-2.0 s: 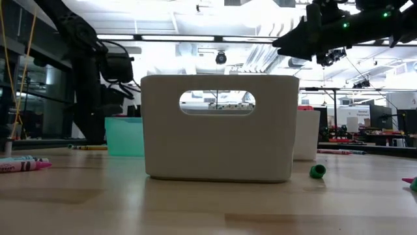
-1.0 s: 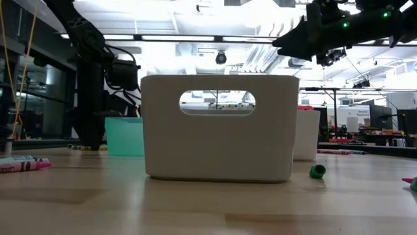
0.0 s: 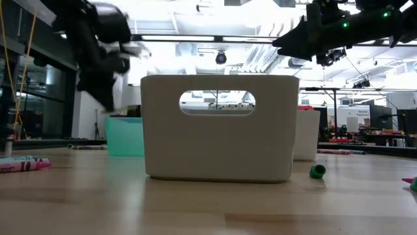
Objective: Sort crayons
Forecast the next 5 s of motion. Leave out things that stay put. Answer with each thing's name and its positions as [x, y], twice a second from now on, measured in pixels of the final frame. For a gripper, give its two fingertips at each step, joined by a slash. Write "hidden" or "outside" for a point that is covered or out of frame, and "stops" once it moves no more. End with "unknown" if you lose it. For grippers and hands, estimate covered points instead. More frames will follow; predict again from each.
yellow crayon: [117, 111] [160, 61] [200, 40] [231, 70] [242, 99] hidden hidden hidden hidden hidden hidden
robot's left gripper: [112, 109]/[112, 109] [167, 50]/[167, 50] [207, 46]/[207, 46] [237, 79]/[237, 79] [239, 102]/[240, 102] [214, 57]/[214, 51] [176, 23]/[174, 14] [162, 27]/[163, 19] stops
robot's right gripper: [273, 44]/[278, 52] [273, 35]/[273, 44] [271, 22]/[269, 33] [269, 28]/[270, 38] [269, 29]/[270, 39] [269, 36]/[270, 47] [267, 39]/[270, 49] [273, 63]/[278, 74] [380, 71]/[393, 82] outside outside

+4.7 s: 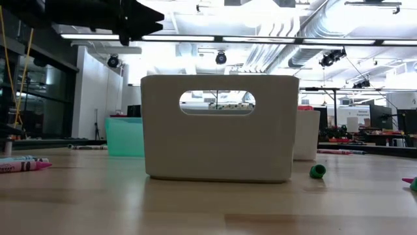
robot's left gripper: [162, 26]/[164, 18] [162, 27]/[164, 19] [162, 29]/[163, 21] [162, 30]/[163, 22] [162, 30]/[163, 22] [162, 30]/[163, 22] [162, 29]/[163, 22] [162, 30]/[163, 23] [162, 35]/[163, 29] stops

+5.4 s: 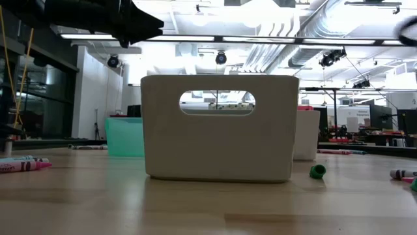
tan crayon: hidden [364, 90] [284, 76] [251, 57] [250, 48] [250, 75] hidden hidden hidden hidden hidden
robot's left gripper: [162, 32]/[163, 25] [162, 32]/[163, 25] [163, 22]/[161, 13] [164, 18]/[161, 9] [164, 15]/[161, 4] [164, 13]/[161, 2] [164, 16]/[161, 5] [164, 18]/[161, 7] [164, 18]/[161, 7] [164, 19]/[161, 8] [140, 80]/[147, 79]
robot's right gripper: outside [365, 97]/[365, 97] [271, 85]/[272, 85] [250, 59]/[250, 59] [247, 54]/[247, 54] [252, 93]/[252, 93] [248, 87]/[249, 91] [236, 51]/[236, 57] [237, 53]/[236, 58] stops

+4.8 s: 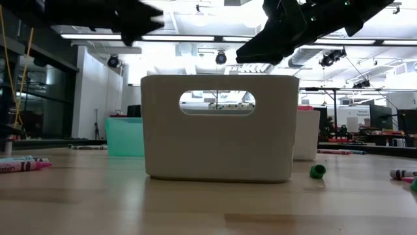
gray crayon: [89, 148] [89, 148] [89, 148] [89, 148] [90, 148] [91, 148] [103, 138] hidden [175, 44] [178, 36] [179, 34]
robot's left gripper: [163, 29]/[163, 20] [116, 117]/[124, 119] [92, 134]/[100, 137] [76, 141]/[84, 145] [75, 149]/[81, 152] [78, 152]/[78, 152] [93, 141]/[93, 141] [145, 99]/[145, 99] [175, 66]/[175, 66] [180, 44]/[180, 44] [180, 45]/[180, 45]

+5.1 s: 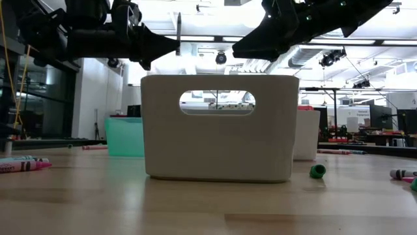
gray crayon: [179, 34] [194, 59] [207, 35] hidden [218, 36] hidden hidden hidden hidden hidden hidden
robot's left gripper: [180, 45]/[180, 45] [196, 66]/[196, 66] [192, 15]/[192, 15] [201, 18]/[201, 18] [217, 59]/[215, 59] [223, 66]/[217, 67] [197, 57]/[194, 59] [177, 70]/[177, 69] [164, 77]/[165, 74] [166, 73]/[168, 71] [166, 74]/[167, 71]
robot's right gripper: [234, 49]/[234, 54] [232, 49]/[235, 54] [234, 55]/[237, 59] [235, 58]/[239, 60] [236, 58]/[239, 61] [236, 59]/[239, 61] [238, 63]/[241, 65] [238, 64]/[241, 66] [258, 82]/[267, 82] [309, 134]/[320, 135] [319, 146]/[330, 145]

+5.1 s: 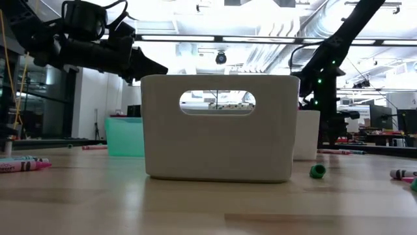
robot's left gripper: [166, 74]/[167, 71] [167, 73]/[168, 71] [167, 73]/[168, 70] [167, 73]/[168, 70] [167, 73]/[168, 70] [166, 69]/[167, 66] [166, 69]/[167, 65] [166, 68]/[168, 65] [169, 63]/[170, 59] [168, 67]/[169, 64] [167, 73]/[168, 70]
robot's right gripper: [321, 148]/[332, 146] [325, 151]/[335, 148] [329, 151]/[333, 150] [333, 154]/[334, 154] [334, 148]/[334, 148] [303, 102]/[303, 102] [262, 53]/[262, 53] [257, 51]/[257, 51] [268, 97]/[269, 97] [251, 125]/[254, 125] [256, 141]/[254, 140]

